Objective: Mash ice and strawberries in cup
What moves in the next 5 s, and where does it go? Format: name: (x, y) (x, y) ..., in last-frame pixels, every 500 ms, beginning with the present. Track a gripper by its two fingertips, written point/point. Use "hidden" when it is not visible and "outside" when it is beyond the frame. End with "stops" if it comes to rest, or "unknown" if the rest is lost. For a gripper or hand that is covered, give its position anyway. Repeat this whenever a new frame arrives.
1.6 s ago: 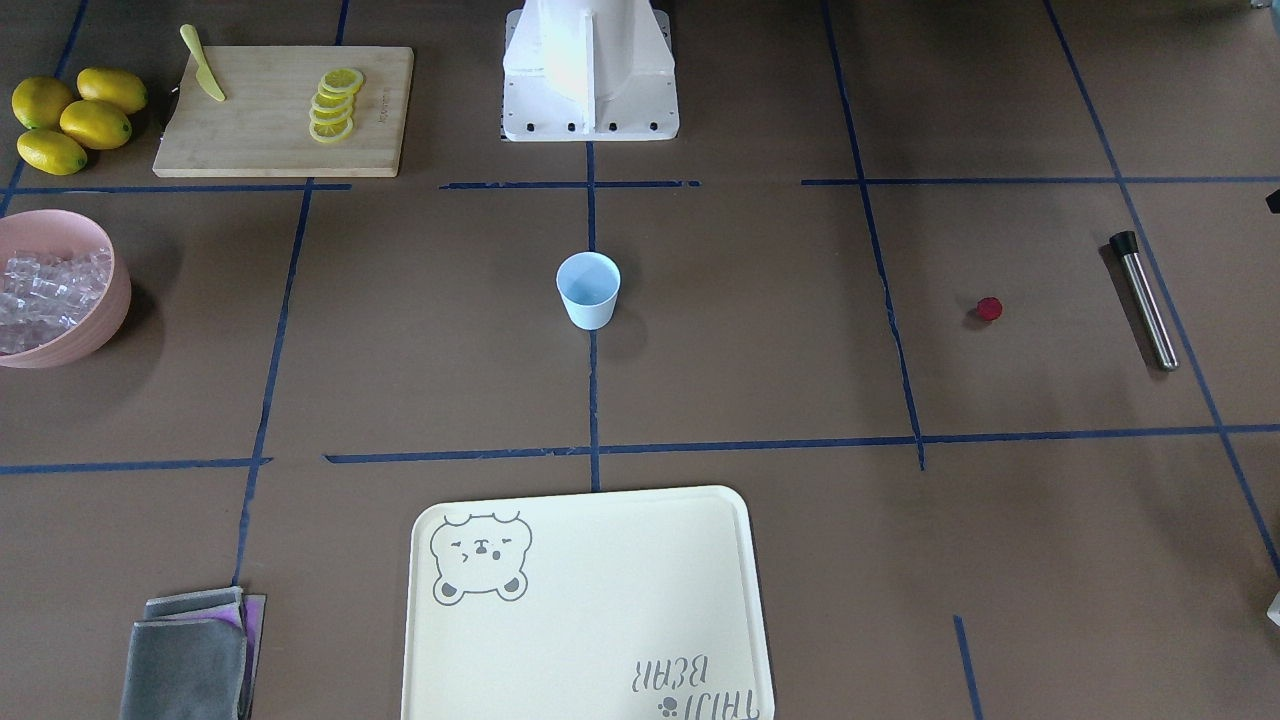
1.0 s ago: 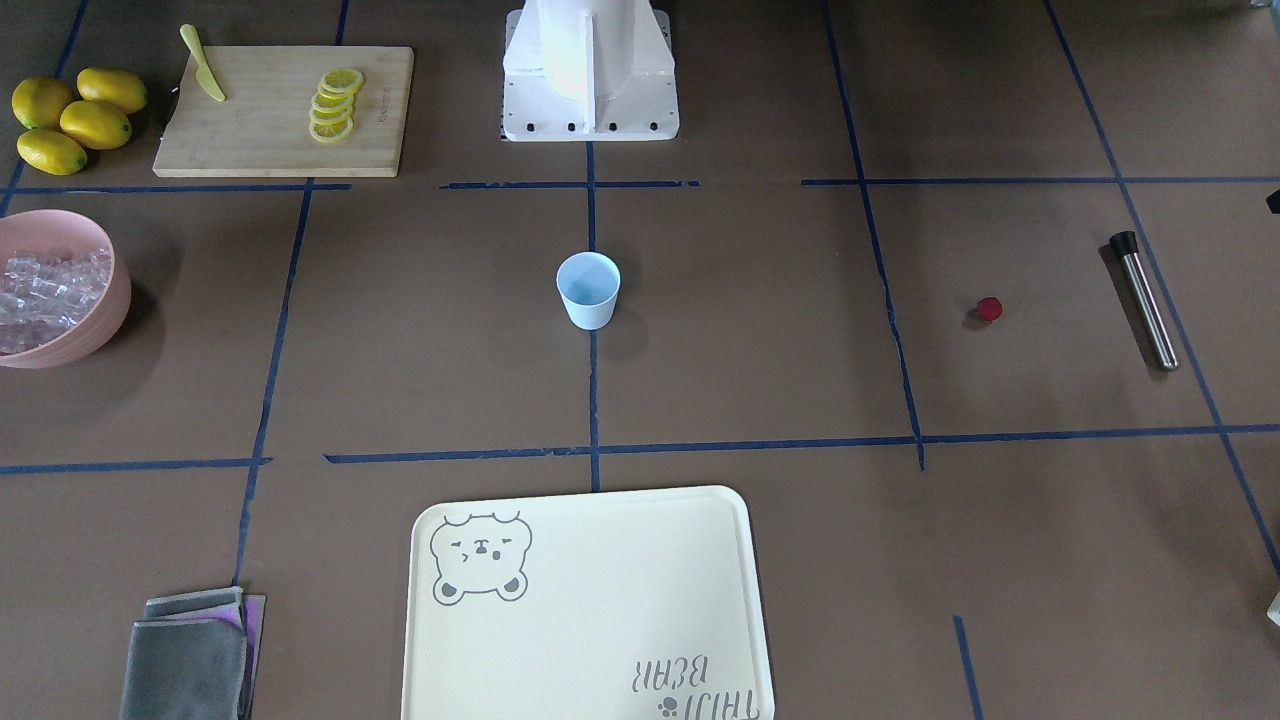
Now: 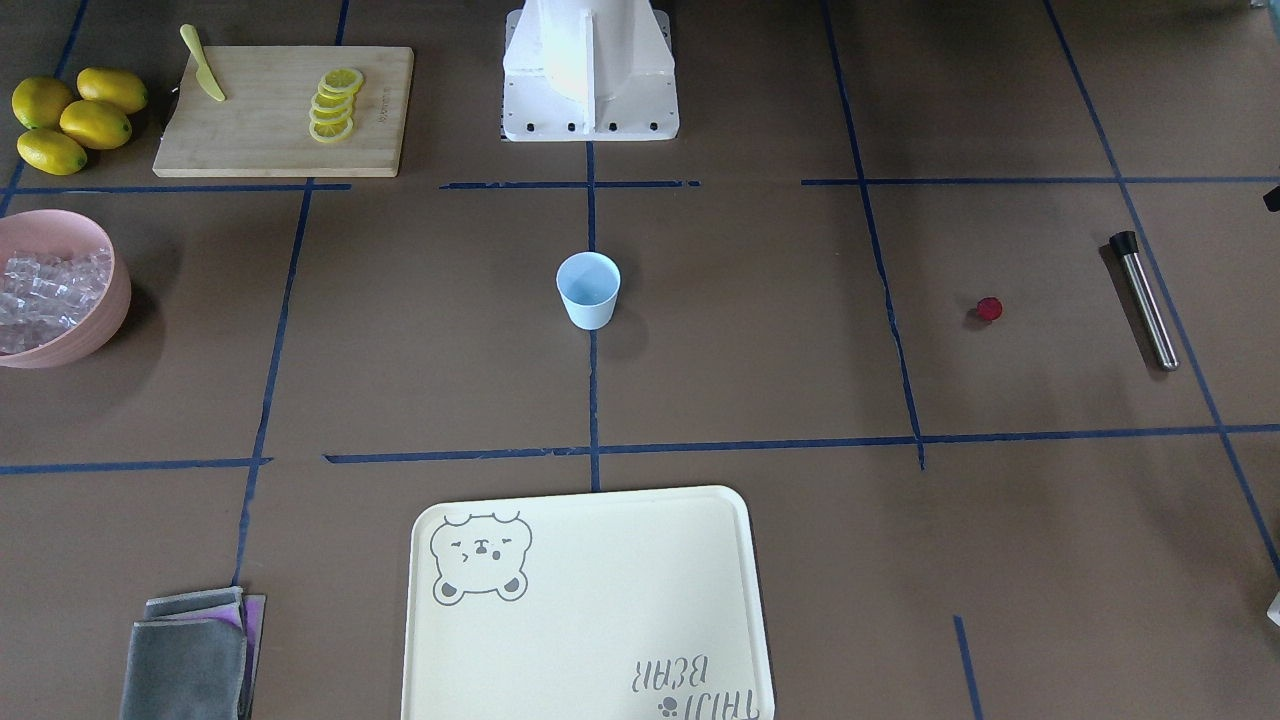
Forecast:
robot's left gripper: outside/(1268, 212) outside/(1267, 212) outside/(1267, 213) outside/(1260, 216) outside/(1242, 219) stops
robot's right gripper: outside outside outside outside outside (26, 256)/outside (47, 255)/outside (58, 255)/outside (58, 259)/outside (58, 261)/outside (46, 267)/(17, 274)

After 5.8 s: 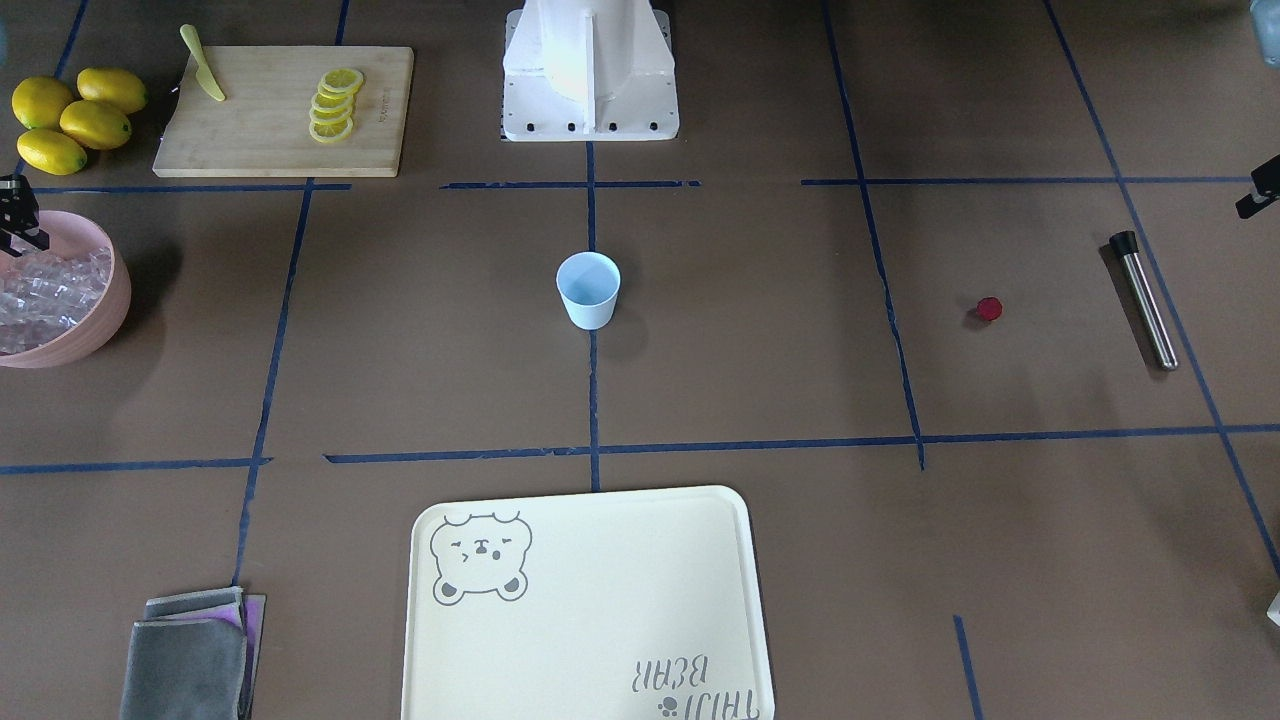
clear ice cube: (30, 246) (156, 240) (297, 246) (450, 259) (596, 272) hidden hidden hidden hidden hidden hidden
robot's right gripper: (47, 243)/(26, 249) (136, 236)/(115, 243) (382, 235)/(362, 241) (578, 266)/(558, 267) (612, 277)/(593, 277) (611, 276)/(588, 276) (618, 271)/(579, 272) (574, 251)/(510, 254) (394, 261)/(328, 265) (180, 260)/(112, 261) (40, 265)/outside

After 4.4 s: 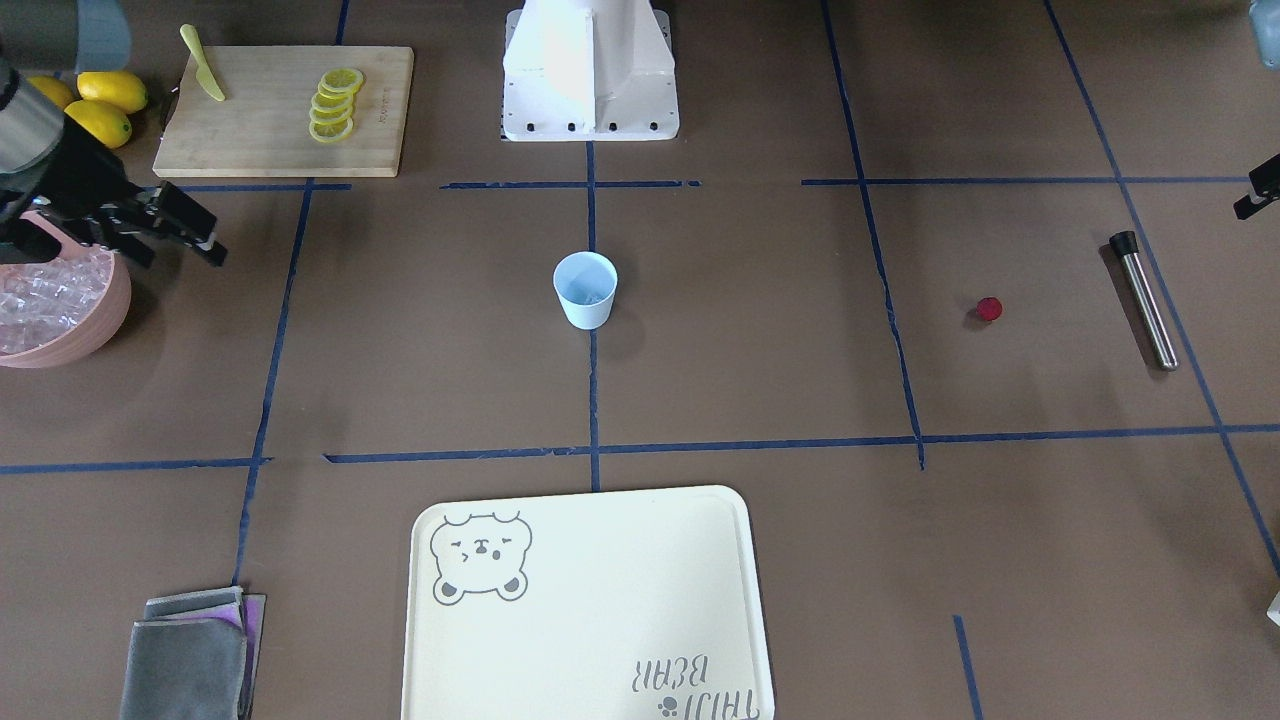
robot's right gripper: (229, 261)/(162, 263) (61, 259)/outside (14, 292)/outside (10, 314)/outside (27, 316)/outside (27, 319)/outside (30, 318)/outside (24, 317)/outside (29, 309)/(12, 302) outside (39, 299)/(23, 294)

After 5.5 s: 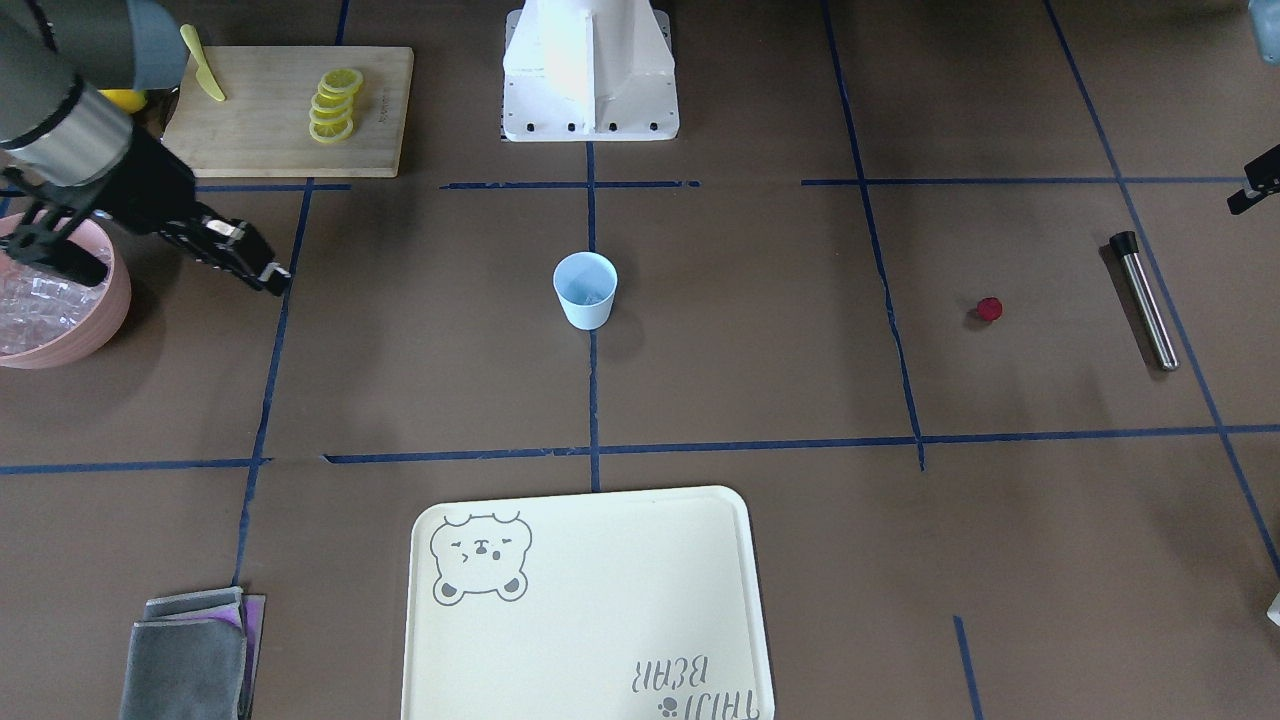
clear ice cube: (276, 278) (448, 272) (568, 268) hidden hidden hidden hidden hidden hidden hidden hidden
robot's right gripper: (280, 289)/(264, 285) (509, 276)/(492, 272) (575, 275)/(558, 271) (583, 272)/(565, 267) (589, 274)/(551, 264) (447, 271)/(389, 254) (195, 263)/(130, 254) (68, 271)/outside (60, 278)/outside (76, 285)/(6, 284) (85, 287)/(18, 286)

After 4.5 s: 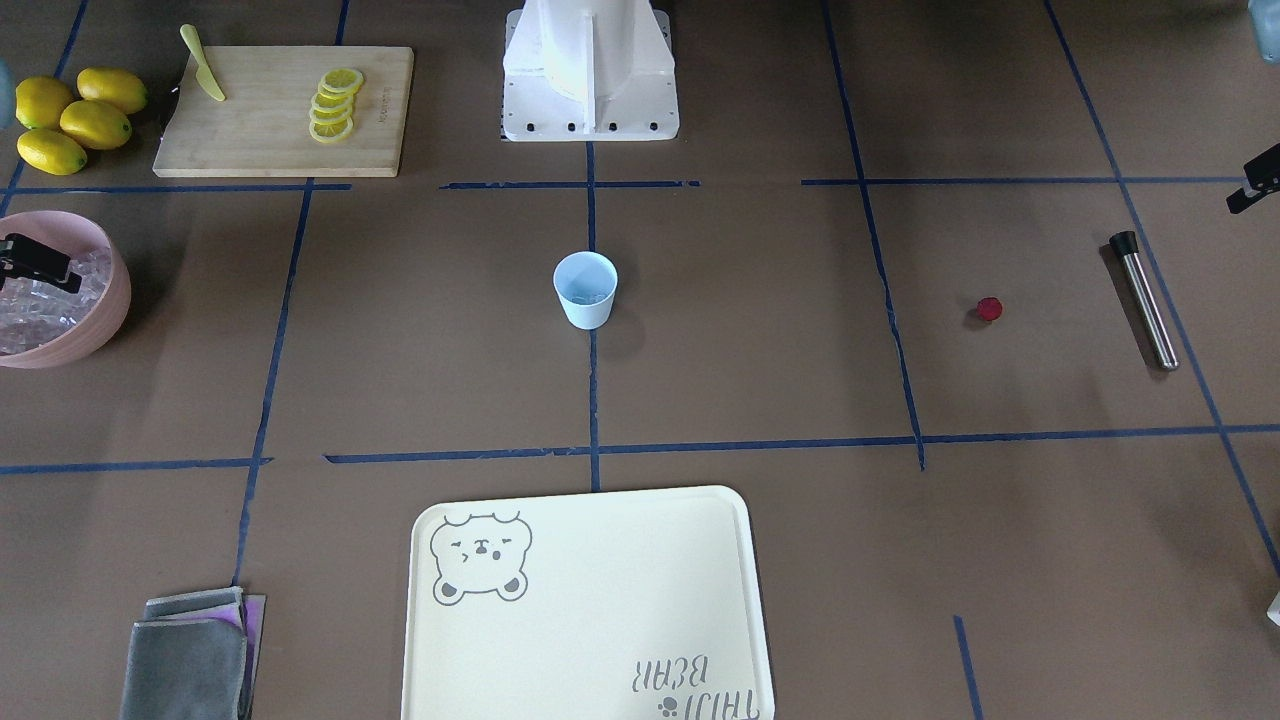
clear ice cube: (66, 290) (66, 290) (77, 287) (113, 275) (156, 264) (327, 258) (498, 253) (584, 250) hidden hidden hidden
robot's left gripper: outside/(1230, 214) outside/(1230, 214) outside/(1230, 214) outside/(1230, 214) outside/(1230, 214) outside/(1230, 214) outside/(1230, 214) outside/(1230, 214) outside/(1230, 214) (1260, 231)/(1194, 220) (1129, 254)/(1067, 245)
robot's right gripper: (77, 285)/(7, 284) (85, 287)/(19, 286) (79, 292)/(40, 291) (77, 290)/(57, 290) (170, 264)/(150, 264) (447, 242)/(429, 240) (591, 249)/(573, 245) (599, 259)/(581, 256) (604, 262)/(575, 255) (585, 270)/(524, 255) (350, 281)/(287, 268)

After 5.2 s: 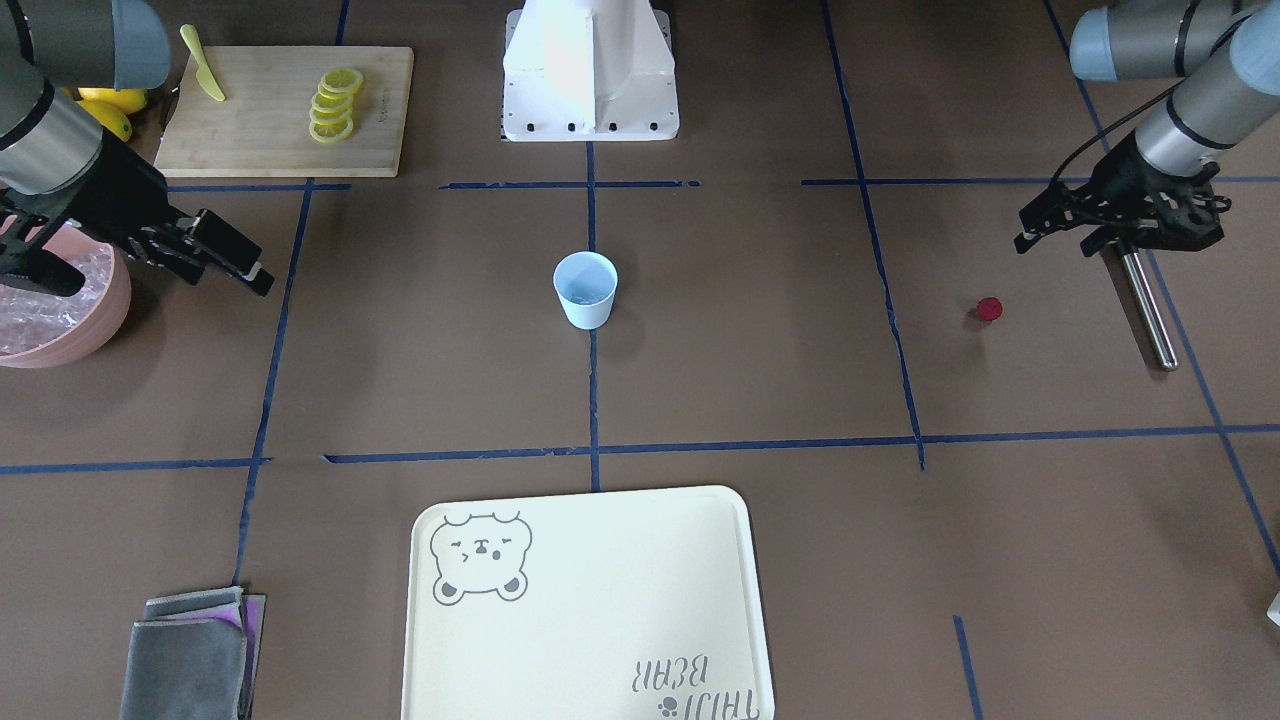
red strawberry: (988, 308) (988, 308) (988, 308) (988, 308) (988, 308) (979, 308) (888, 289) (781, 272) (708, 268) (635, 264) (590, 262)
robot's left gripper: (1083, 258)/(1022, 254) (1016, 279)/(956, 282) (1012, 302)/(952, 307) (1014, 309)/(954, 315) (1011, 311)/(959, 317) (989, 316)/(968, 318) (921, 311)/(901, 312) (702, 250)/(681, 251) (610, 256)/(588, 258) (598, 262)/(576, 265) (613, 262)/(564, 267)
robot's right gripper: (273, 288)/(209, 278) (239, 292)/(174, 283) stops

